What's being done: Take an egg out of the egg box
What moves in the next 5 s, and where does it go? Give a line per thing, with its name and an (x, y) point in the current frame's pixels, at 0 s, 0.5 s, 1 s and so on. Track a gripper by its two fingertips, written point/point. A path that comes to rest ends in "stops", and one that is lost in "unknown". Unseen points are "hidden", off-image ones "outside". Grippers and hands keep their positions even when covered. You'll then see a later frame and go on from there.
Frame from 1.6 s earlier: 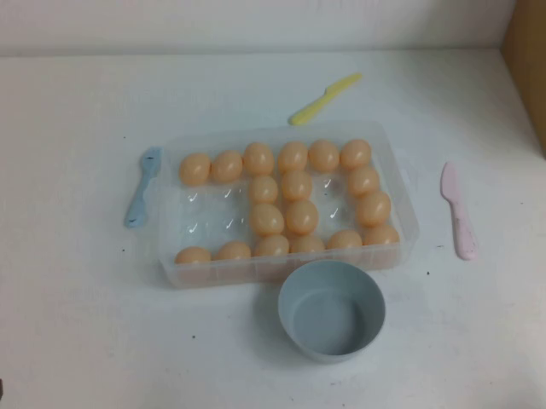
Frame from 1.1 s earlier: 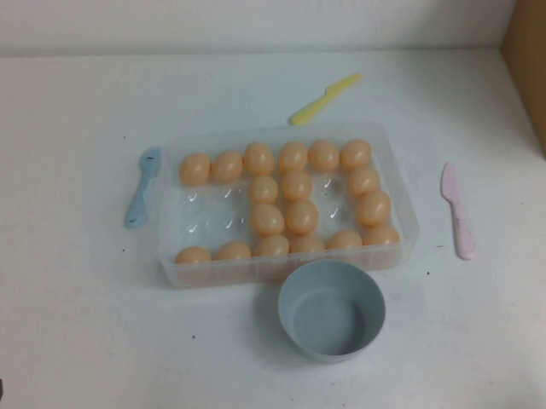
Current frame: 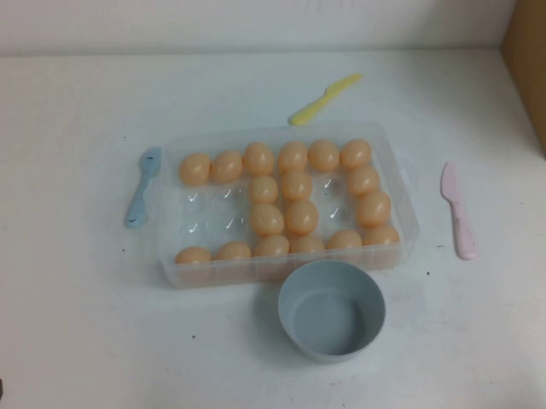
robot's left gripper: outside (0, 375)/(0, 375) outside (37, 307)/(37, 307) (111, 239)/(111, 239) (185, 208)/(185, 208) (204, 204)/(204, 204) (199, 240)/(199, 240) (175, 233)/(199, 247) (177, 241)/(205, 258) (182, 253)/(210, 268)

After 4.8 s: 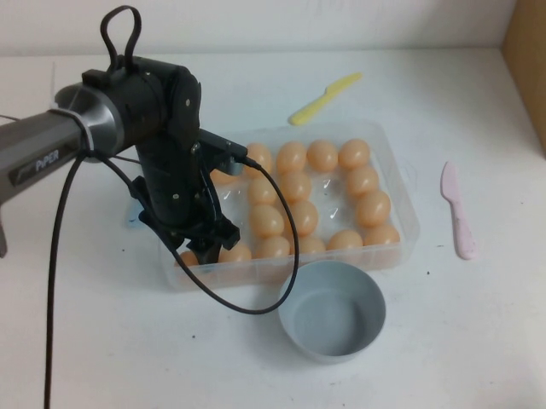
light brown egg: (192, 267) (190, 257) (187, 247) (185, 237) (287, 267) (329, 305) (319, 327) (317, 329) (315, 330) stops
robot's left gripper: (179, 248)/(207, 264) (184, 260)/(211, 275) (187, 263)/(209, 275) (186, 226)/(208, 240) (308, 249)/(329, 274) (339, 290)/(357, 314) (335, 281)/(363, 321) (326, 233)/(328, 235) (225, 309)/(226, 310) (97, 298)/(97, 298) (49, 328)/(49, 328)

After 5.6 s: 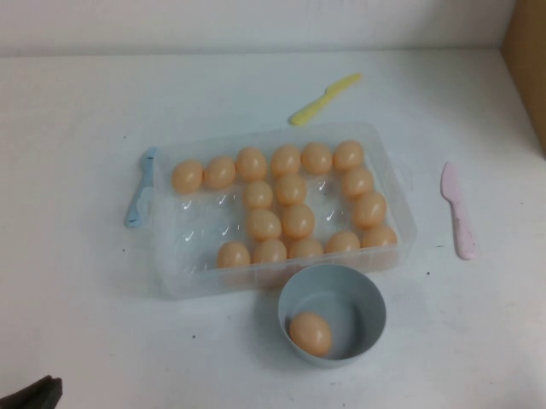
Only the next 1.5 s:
robot's left gripper: (53, 389)/(54, 389) outside outside outside

